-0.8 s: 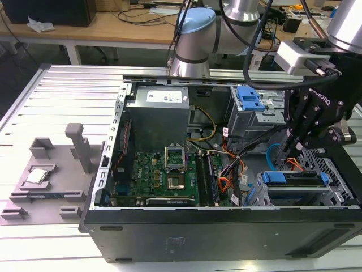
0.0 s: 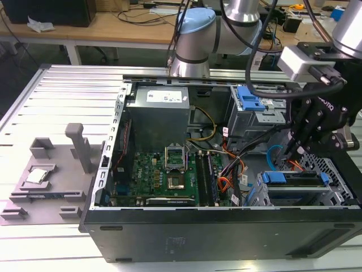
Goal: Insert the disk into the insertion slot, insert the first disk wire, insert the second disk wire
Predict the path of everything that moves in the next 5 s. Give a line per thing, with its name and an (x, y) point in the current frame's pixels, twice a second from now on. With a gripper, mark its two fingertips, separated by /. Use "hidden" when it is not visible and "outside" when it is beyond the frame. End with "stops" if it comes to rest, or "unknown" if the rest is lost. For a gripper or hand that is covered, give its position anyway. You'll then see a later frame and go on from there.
blue SATA data cable: (274, 156) (275, 158) (277, 159) (279, 160) stops
gripper: (294, 150)/(296, 153) (295, 154)/(297, 157) (298, 159)/(300, 162) (299, 162)/(301, 165) stops

